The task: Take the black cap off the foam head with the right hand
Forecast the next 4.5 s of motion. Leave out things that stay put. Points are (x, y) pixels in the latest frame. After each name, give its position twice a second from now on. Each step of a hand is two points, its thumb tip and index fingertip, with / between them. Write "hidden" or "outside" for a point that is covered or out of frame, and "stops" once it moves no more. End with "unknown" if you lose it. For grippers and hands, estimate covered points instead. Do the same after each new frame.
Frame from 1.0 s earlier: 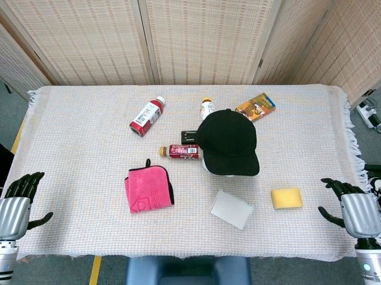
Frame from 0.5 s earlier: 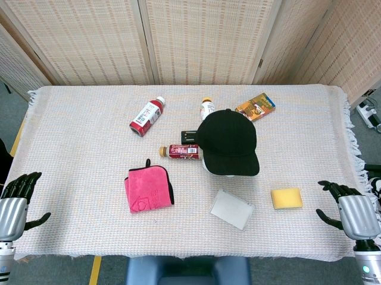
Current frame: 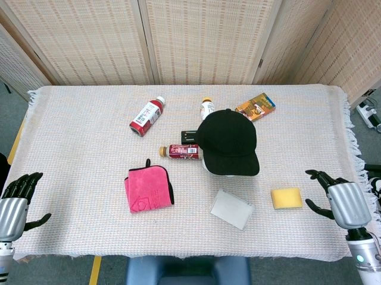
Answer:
black baseball cap: (228, 142) (228, 142) (228, 142) (226, 141) (224, 131) (229, 114) (247, 101) (279, 115) (273, 145) (271, 157)
left robot hand: (51, 214)/(42, 173) (51, 212)/(42, 172) (48, 211)/(39, 172) (48, 211)/(39, 171) (50, 211)/(41, 171) (53, 211)/(45, 171) (55, 211)/(48, 171) (59, 210)/(51, 171) (58, 212)/(50, 171) (57, 213)/(49, 173)
right robot hand: (306, 199)/(305, 172) (270, 185)/(267, 155) (240, 175)/(239, 153) (235, 166)/(237, 149) (231, 152)/(234, 138) (233, 131)/(236, 118) (250, 116)/(252, 102) (279, 131)/(279, 118) (274, 164)/(271, 146) (265, 185)/(258, 149)

